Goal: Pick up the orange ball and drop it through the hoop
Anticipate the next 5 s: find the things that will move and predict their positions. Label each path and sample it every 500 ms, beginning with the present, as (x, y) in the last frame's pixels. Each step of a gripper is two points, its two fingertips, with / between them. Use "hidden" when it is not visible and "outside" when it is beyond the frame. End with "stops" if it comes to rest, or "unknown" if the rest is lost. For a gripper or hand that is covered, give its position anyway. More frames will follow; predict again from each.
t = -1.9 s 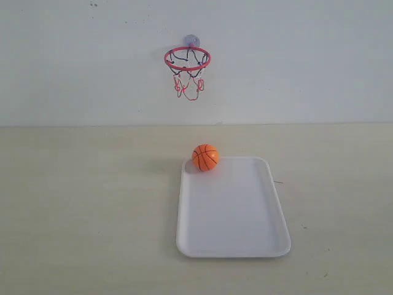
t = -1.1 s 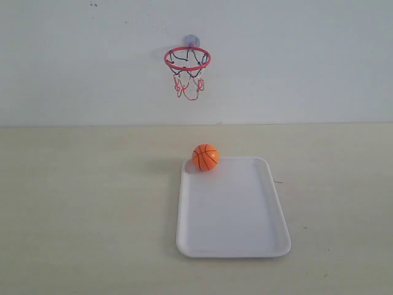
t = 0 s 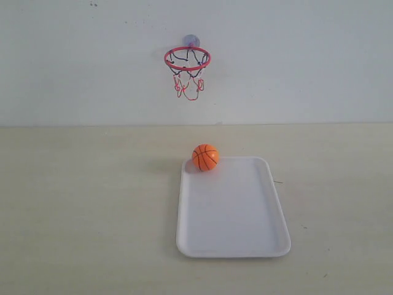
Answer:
robot's right gripper: outside outside outside outside (240, 157)/(240, 157) (212, 135)/(212, 135) (227, 132)/(227, 132) (207, 135)/(221, 136) (192, 143)/(223, 145) (189, 155)/(218, 157) (193, 156)/(215, 158)

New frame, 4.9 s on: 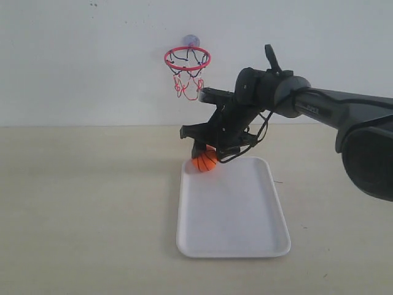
small orange basketball: (204, 158) (205, 122) (210, 72) (211, 37) (202, 33) (191, 37) (190, 48) (181, 87) (160, 122) (143, 122) (147, 127)
robot's right gripper: (193, 156)/(215, 158) (192, 122)/(215, 120) (239, 92)/(263, 93) (206, 29)/(222, 38) (189, 16)/(206, 23) (183, 32)/(201, 38) (182, 34)/(200, 40) (193, 38)/(193, 38) (254, 41)/(254, 41) (302, 67)/(302, 67) (345, 178)/(345, 178)

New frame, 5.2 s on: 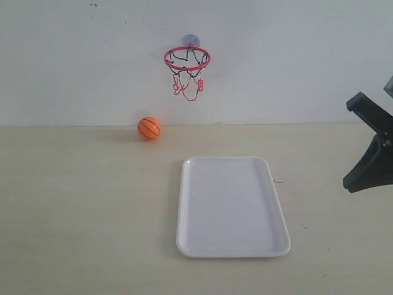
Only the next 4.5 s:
small orange basketball: (149, 128) (153, 132) (155, 134) stops
robot's right gripper: (346, 184)/(346, 184) (390, 89)/(391, 89) outside outside outside outside outside stops

